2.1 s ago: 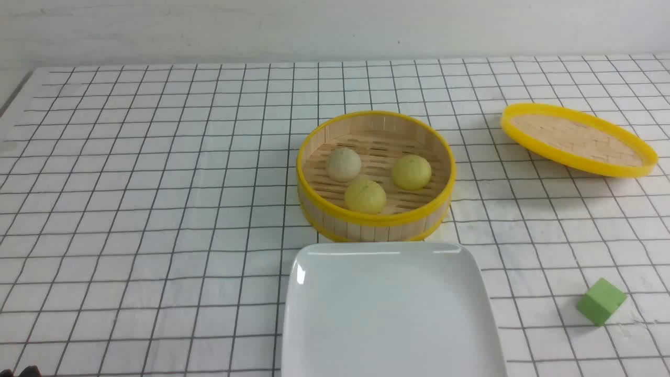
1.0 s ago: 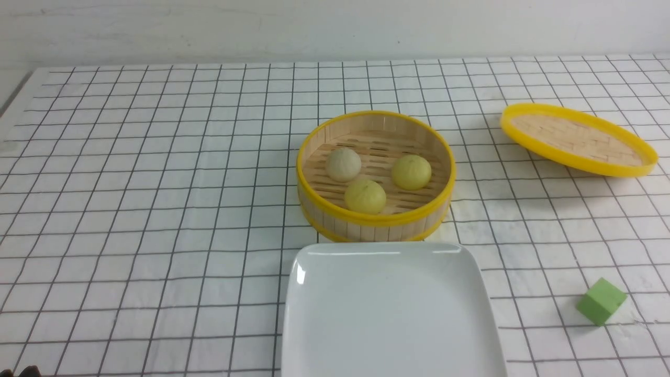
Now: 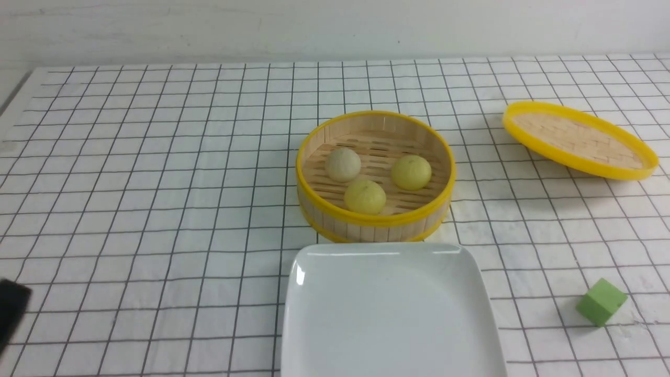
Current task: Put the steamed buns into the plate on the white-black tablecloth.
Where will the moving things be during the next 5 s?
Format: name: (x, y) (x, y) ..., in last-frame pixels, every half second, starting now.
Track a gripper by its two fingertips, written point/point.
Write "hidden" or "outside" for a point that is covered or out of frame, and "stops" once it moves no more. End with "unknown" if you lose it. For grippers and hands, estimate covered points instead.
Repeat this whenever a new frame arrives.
yellow steamed bun: (411, 172) (411, 172) (411, 172) (419, 217) (431, 292) (434, 325) stops
yellow steamed bun: (365, 198) (365, 198) (365, 198) (365, 198) (365, 198) (365, 198) (365, 198) (365, 198) (347, 159) (323, 109) (322, 154)
robot's left gripper: (5, 302)/(7, 290) (140, 344)/(140, 344) (155, 324)/(159, 322) (148, 324)/(164, 317) (147, 324)/(165, 317) (155, 330)/(171, 325) (258, 246)/(262, 245) (341, 167)/(375, 168) (363, 191)/(381, 192) (340, 64)/(342, 64) (341, 274)/(350, 274)
robot's right gripper: outside (663, 295)/(669, 296) (439, 194)/(471, 185) (402, 176)/(415, 171) (427, 247)/(429, 247) (439, 287)/(458, 274) (612, 362)/(612, 362) (598, 356)/(599, 355) (589, 344)/(590, 343) (587, 343)/(590, 342) (584, 338)/(588, 335)

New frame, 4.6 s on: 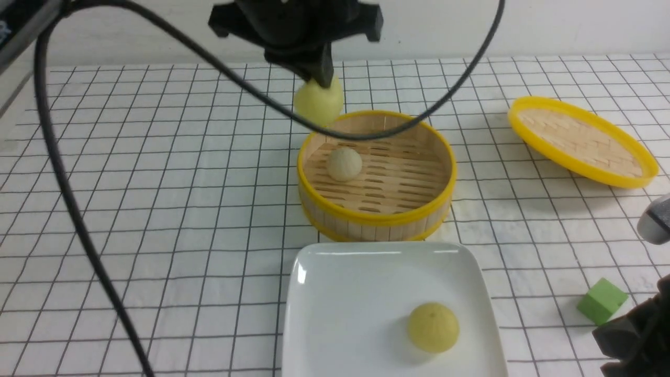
yellow steamed bun: (318, 99) (322, 168) (327, 236) (331, 305) stops
white steamed bun: (343, 163) (343, 163) (343, 163) (343, 163) (363, 120) (403, 128) (372, 325) (365, 353) stops
robot's left gripper: (332, 98)/(335, 98) (338, 283)/(355, 282) (328, 152)/(378, 151) (328, 159)/(366, 164) (374, 106)/(376, 106) (408, 153)/(411, 153) (380, 356)/(384, 357) (364, 344)/(400, 351) (349, 322)/(402, 332) (343, 285)/(351, 287) (344, 280)/(344, 280)
robot's right gripper: (587, 344)/(591, 342) (584, 337)/(589, 334) (579, 328)/(585, 325) (575, 324)/(583, 320) outside outside outside outside outside outside outside

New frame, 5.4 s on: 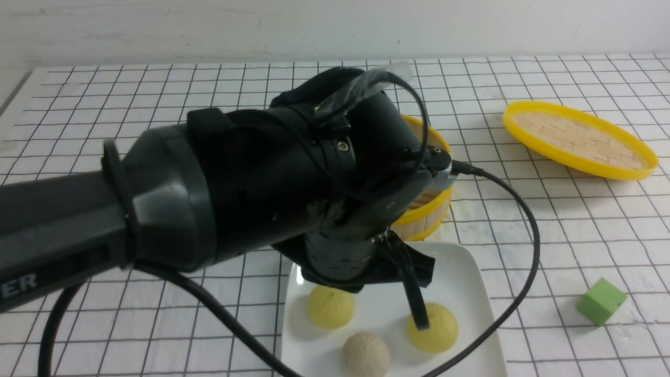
robot's left gripper: (343, 278)/(343, 278) (338, 273)/(340, 273) (341, 285)/(343, 285) (329, 234)/(331, 235) (221, 158)/(224, 159) (112, 226)/(115, 227) (121, 311)/(124, 311) (311, 326)/(313, 327) (312, 327)/(315, 329) (126, 285)/(130, 287) (30, 364)/(37, 364)

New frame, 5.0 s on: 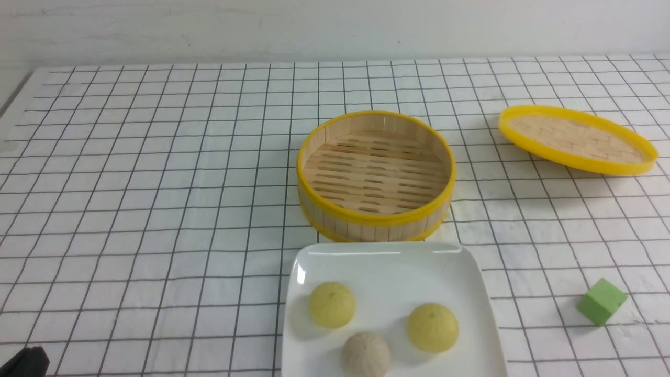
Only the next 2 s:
robot's left gripper: (29, 360)/(35, 359) outside outside stops

